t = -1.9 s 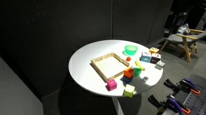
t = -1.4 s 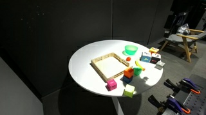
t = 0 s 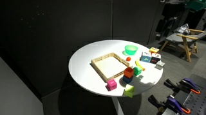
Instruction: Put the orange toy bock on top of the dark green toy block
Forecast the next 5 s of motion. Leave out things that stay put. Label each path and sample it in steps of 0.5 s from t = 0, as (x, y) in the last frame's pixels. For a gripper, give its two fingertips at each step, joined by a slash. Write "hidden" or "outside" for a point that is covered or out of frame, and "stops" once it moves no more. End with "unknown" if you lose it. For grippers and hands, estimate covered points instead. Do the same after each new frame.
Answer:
gripper: (166, 37)/(158, 41) (154, 42)/(148, 46) (149, 42)/(143, 46) (149, 42)/(143, 46) (144, 45)/(139, 50) (141, 51)/(135, 56) (140, 56)/(132, 60) (140, 61)/(132, 65) (139, 63)/(131, 68) (136, 63)/(129, 68) (134, 62)/(127, 67)

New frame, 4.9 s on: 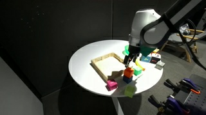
orange toy block: (129, 73) (129, 73) (129, 73) (129, 73) (129, 70) (130, 68) (136, 62) (142, 58) (144, 57) (142, 59) (140, 62)
gripper: (134, 62)/(127, 67) (134, 64)/(127, 69) (134, 67)/(127, 72) (133, 68)/(127, 73) (131, 69)/(128, 72) (133, 65)/(129, 68) (140, 59)/(135, 61) (145, 56)/(141, 57) (147, 56)/(143, 58) (145, 57)/(141, 59) (144, 60)/(140, 62)

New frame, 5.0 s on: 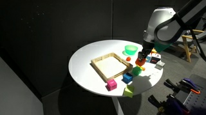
orange toy block: (140, 62) (139, 64) (139, 65) (138, 65) stops
gripper: (144, 60)/(140, 62) (142, 61)/(139, 63) (141, 62)/(138, 64) (140, 63)/(137, 65) (141, 62)/(136, 65) (142, 60)/(135, 65) (143, 58)/(136, 62) (148, 51)/(140, 54) (151, 42)/(143, 45) (159, 37)/(151, 40) (167, 35)/(160, 38)

